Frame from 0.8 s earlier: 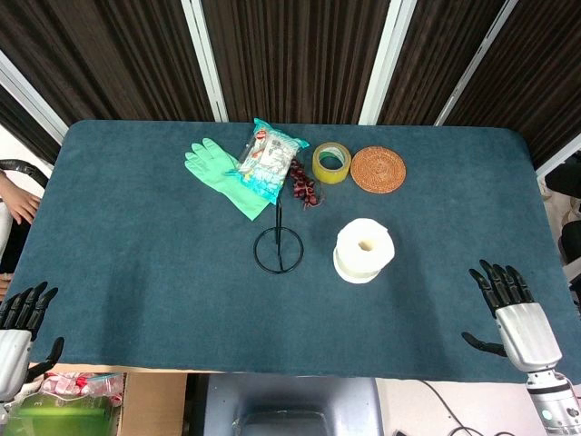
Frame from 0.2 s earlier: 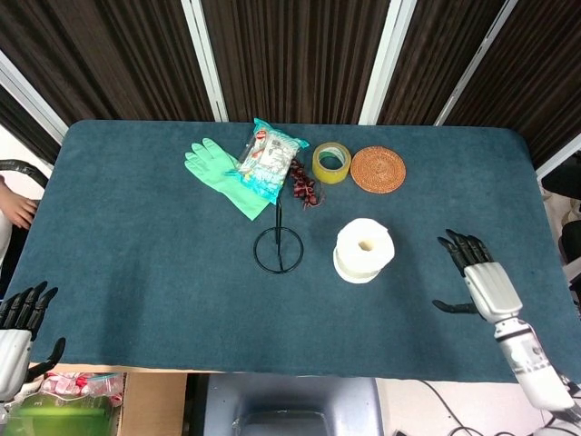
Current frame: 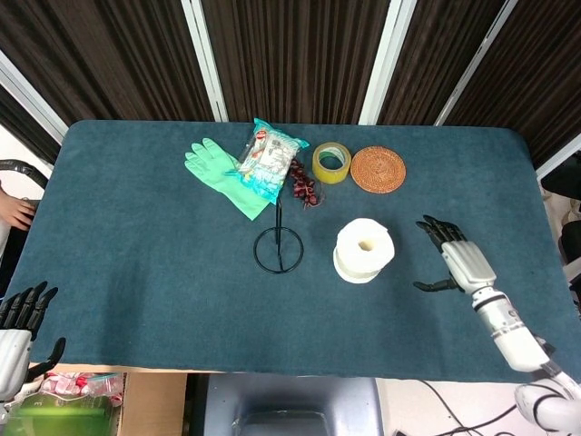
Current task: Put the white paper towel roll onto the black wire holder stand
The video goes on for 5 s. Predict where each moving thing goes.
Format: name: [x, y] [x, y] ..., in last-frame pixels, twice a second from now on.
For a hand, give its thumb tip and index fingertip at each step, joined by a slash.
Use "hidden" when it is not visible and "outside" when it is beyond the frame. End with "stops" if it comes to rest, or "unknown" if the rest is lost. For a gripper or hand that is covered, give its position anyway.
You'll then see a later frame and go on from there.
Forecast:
white paper towel roll: [363, 251] [363, 251] [362, 251] [361, 243] [348, 222] [310, 207] [292, 200] [288, 196] [290, 204] [275, 235] [273, 239]
right robot hand: [414, 283]/[417, 223] [385, 272]/[387, 215] [368, 271]/[367, 217] [362, 263]/[365, 213] [353, 248]/[362, 189] [318, 241]/[326, 172] [297, 233]/[306, 164] [289, 227]/[299, 161] [289, 233]/[294, 164] [302, 235]/[309, 159] [380, 282]/[389, 211]

